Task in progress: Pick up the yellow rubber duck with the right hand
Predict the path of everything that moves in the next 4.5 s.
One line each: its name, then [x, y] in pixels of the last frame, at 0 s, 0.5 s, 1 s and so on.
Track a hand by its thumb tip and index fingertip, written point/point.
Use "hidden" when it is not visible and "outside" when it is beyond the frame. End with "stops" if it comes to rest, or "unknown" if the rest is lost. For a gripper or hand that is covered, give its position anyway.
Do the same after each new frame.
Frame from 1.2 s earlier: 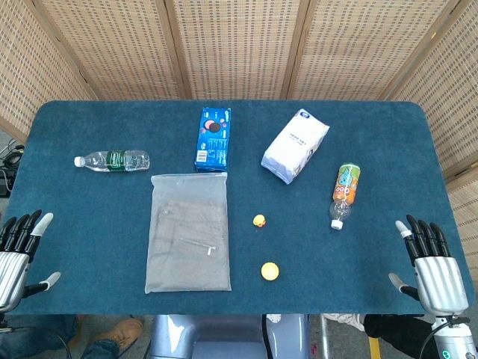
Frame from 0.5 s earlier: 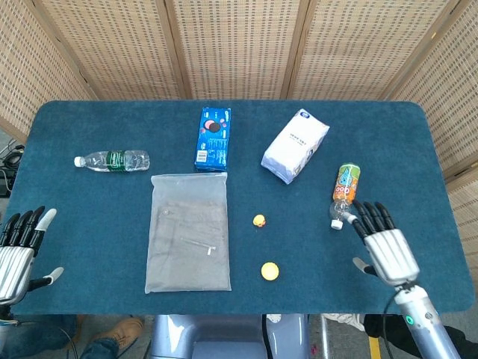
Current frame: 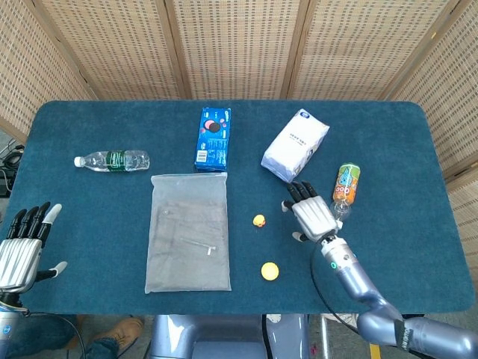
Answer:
yellow rubber duck: [259, 221] [259, 221] [259, 221] [259, 221] [258, 224] [255, 233] [260, 267] [265, 271] [269, 271] [270, 271]
right robot hand: [294, 234]/[284, 209] [272, 232]/[264, 209] [267, 229]/[262, 210] [266, 229]/[262, 212] [261, 231]/[259, 216] [259, 240]/[255, 225] [265, 273]/[258, 259] [271, 276]/[263, 263] [276, 278]/[263, 261] [285, 269]/[264, 239]

